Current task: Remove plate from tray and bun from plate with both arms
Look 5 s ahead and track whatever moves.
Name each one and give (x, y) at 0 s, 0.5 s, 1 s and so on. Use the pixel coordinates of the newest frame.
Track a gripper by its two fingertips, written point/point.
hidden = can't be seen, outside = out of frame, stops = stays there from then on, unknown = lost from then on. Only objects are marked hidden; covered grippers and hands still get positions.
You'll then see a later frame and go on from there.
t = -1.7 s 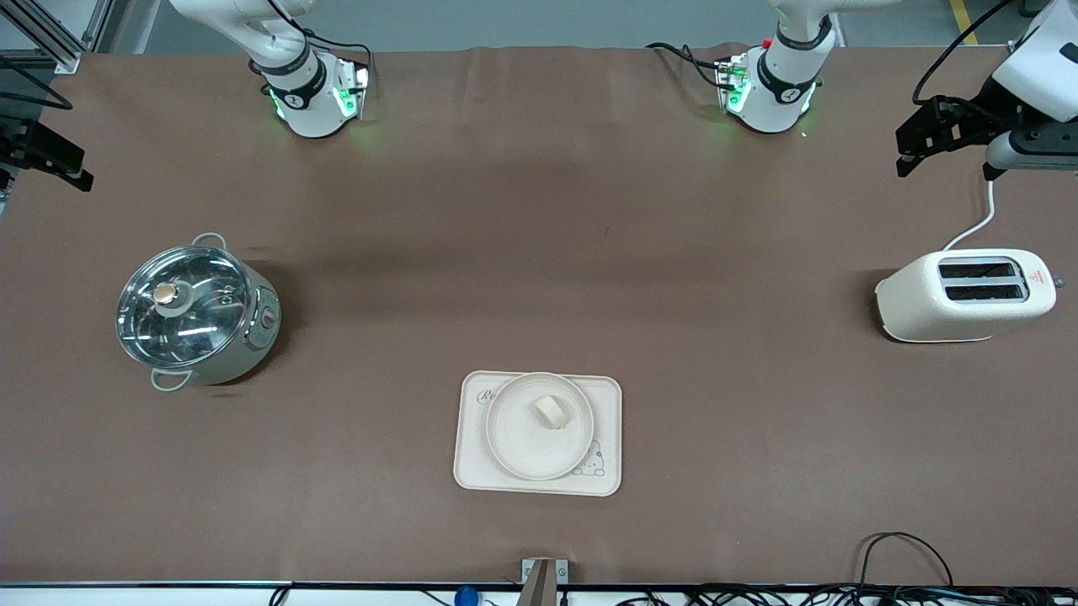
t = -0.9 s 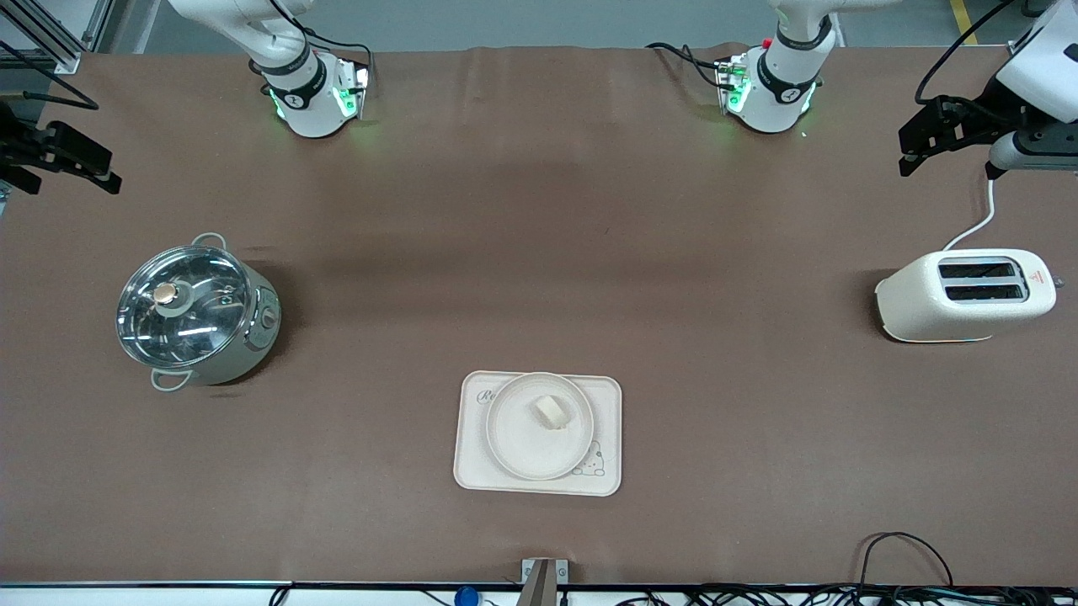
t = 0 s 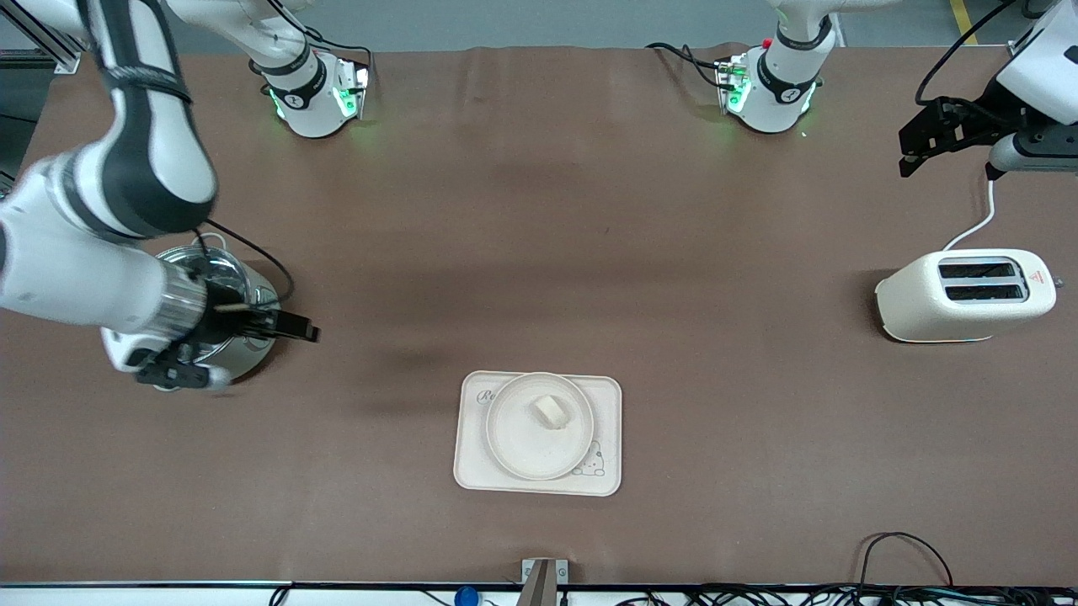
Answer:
round cream plate: (539, 426) (539, 426) (539, 426) (539, 426) (539, 426) (540, 426) (544, 426) (549, 424) (550, 398) (532, 345) (523, 307)
small white bun: (551, 411) (551, 411) (551, 411) (551, 411) (551, 411) (551, 411) (554, 409) (562, 403) (563, 377) (543, 324) (533, 287)
robot's left gripper: (906, 171)/(985, 174) (902, 176)/(981, 179) (901, 178)/(979, 181) (899, 180)/(977, 183) (898, 186)/(975, 189) (897, 191)/(974, 194) (896, 191)/(973, 194) (896, 190)/(973, 194) (894, 190)/(971, 194) (883, 190)/(958, 194) (838, 202)/(906, 201)
robot's right gripper: (266, 333)/(312, 335) (411, 377)/(452, 382) (446, 398)/(482, 407) (473, 407)/(497, 413) (481, 412)/(496, 415) (488, 413)/(497, 415) (496, 414)/(498, 414) (500, 417)/(501, 418) (508, 392)/(510, 392) (473, 334)/(475, 334) (482, 297)/(483, 297)

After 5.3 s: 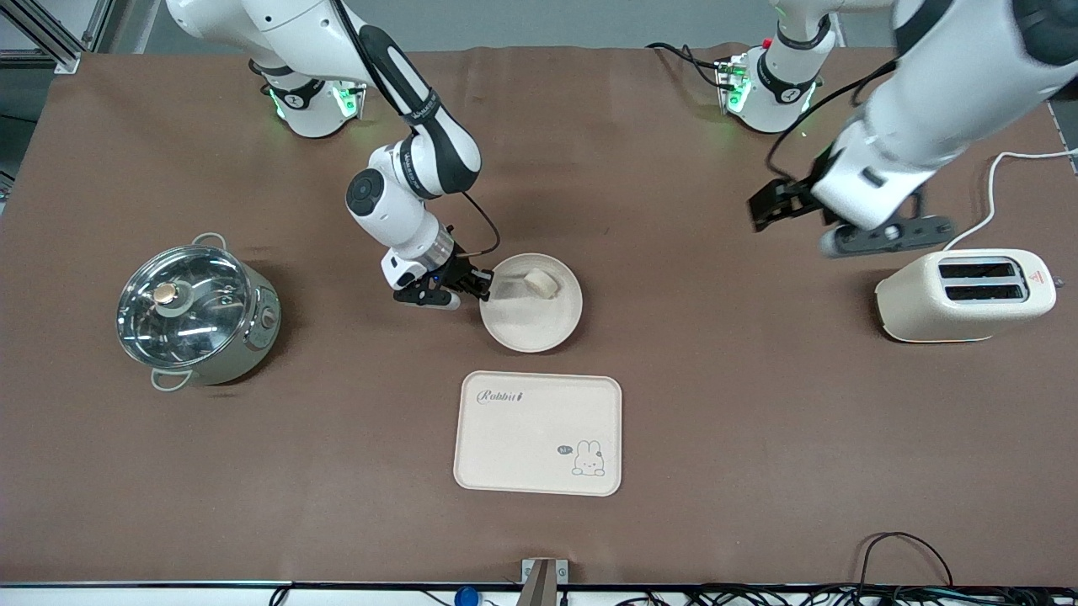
small white bun: (541, 283) (544, 282) (546, 281) (546, 281) hidden hidden hidden hidden hidden (760, 380) (760, 380)
robot's left gripper: (758, 225)/(821, 219) (642, 276)/(691, 254) (577, 289)/(613, 258) (543, 283)/(570, 256) (534, 287)/(556, 261) (531, 292)/(550, 270) (539, 296)/(545, 289) (632, 351)/(639, 343) (733, 379)/(741, 370) (751, 383)/(771, 365) (757, 393)/(794, 364)
robot's right gripper: (484, 297)/(486, 297) (489, 294)/(490, 294) (485, 296)/(494, 297) (464, 293)/(498, 297) (392, 303)/(428, 303) (278, 283)/(321, 277) (128, 257)/(188, 252) (5, 193)/(82, 194) outside/(67, 186) stops

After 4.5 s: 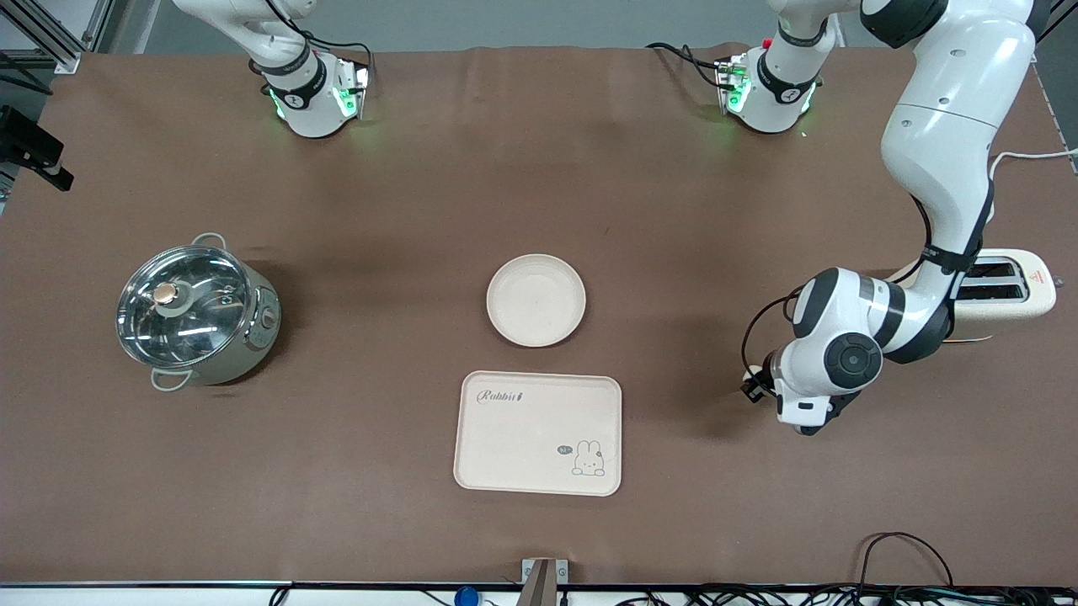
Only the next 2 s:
robot's left gripper: (751, 383)/(771, 365) (756, 393)/(794, 364) (813, 355)/(869, 333) (870, 260)/(943, 245) (905, 154)/(985, 151)

